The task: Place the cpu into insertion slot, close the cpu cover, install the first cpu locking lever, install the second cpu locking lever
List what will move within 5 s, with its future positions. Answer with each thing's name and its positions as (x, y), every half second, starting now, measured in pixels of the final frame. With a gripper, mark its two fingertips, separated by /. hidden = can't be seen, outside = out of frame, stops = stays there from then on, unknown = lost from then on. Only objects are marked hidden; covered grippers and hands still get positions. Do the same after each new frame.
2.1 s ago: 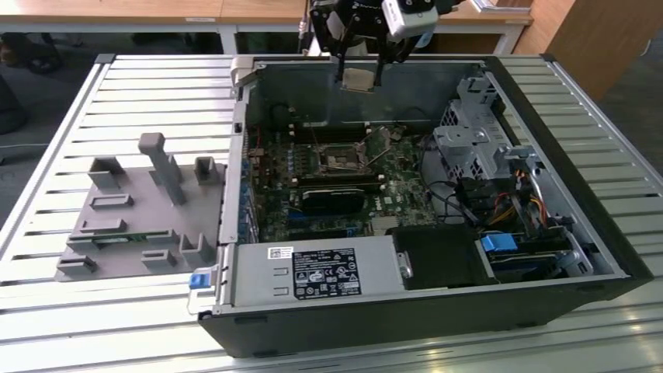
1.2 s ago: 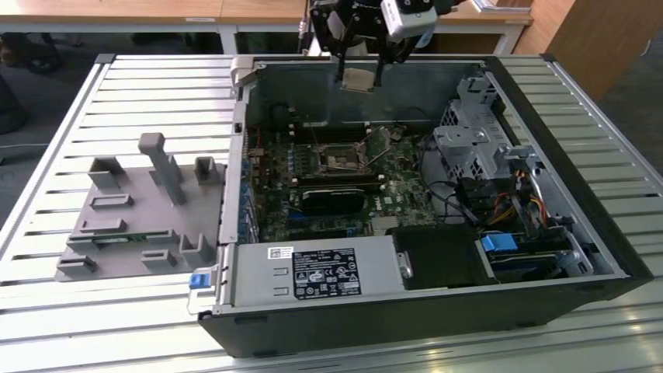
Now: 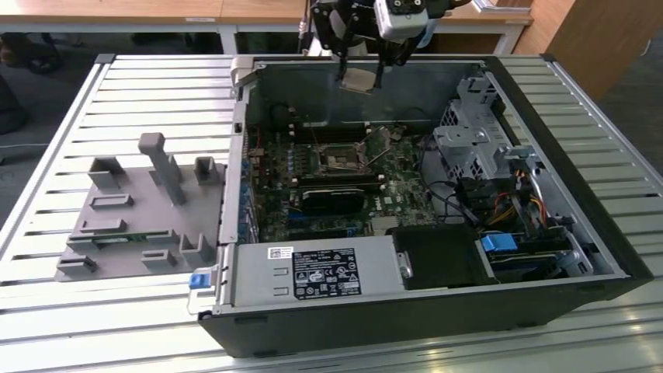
silver CPU chip: (358, 81) (358, 81) (358, 81) (358, 81) (358, 83) (356, 84) (355, 86) (354, 88) (351, 89) stops
gripper: (376, 101)/(345, 96) (377, 102)/(346, 95) (377, 103)/(347, 95) (378, 104)/(348, 95) (378, 107)/(350, 95) (378, 110)/(351, 97) (378, 112)/(353, 98) (373, 114)/(349, 99) (367, 116)/(343, 101) stops

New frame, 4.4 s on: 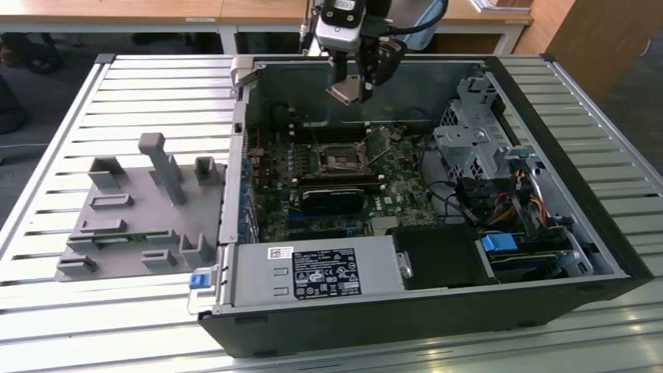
silver CPU chip: (348, 90) (348, 92) (348, 95) (347, 97) (347, 99) (347, 102) (347, 105) (347, 107) (347, 110) stops
gripper: (365, 117)/(342, 102) (364, 120)/(343, 104) (364, 123)/(345, 106) (363, 126)/(347, 108) (363, 129)/(348, 109) (362, 131)/(350, 111) (361, 134)/(351, 114) (360, 137)/(352, 117) (359, 141)/(351, 120) stops

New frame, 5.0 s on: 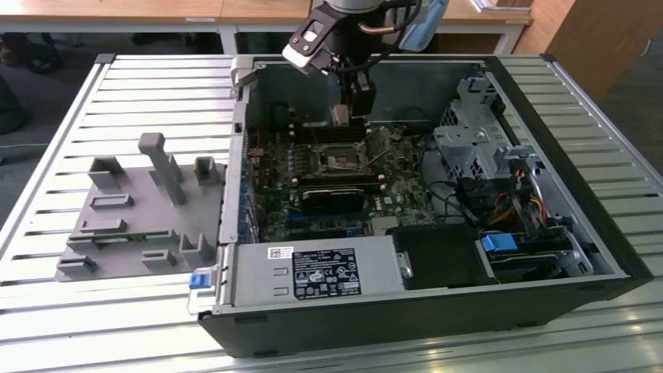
silver CPU chip: (345, 114) (345, 117) (345, 121) (344, 124) (343, 127) (342, 131) (342, 133) (342, 134) stops
gripper: (357, 143)/(349, 123) (356, 146)/(349, 126) (356, 149)/(349, 130) (355, 152)/(348, 133) (354, 155)/(348, 136) (354, 159)/(348, 140) (354, 162)/(348, 143) stops

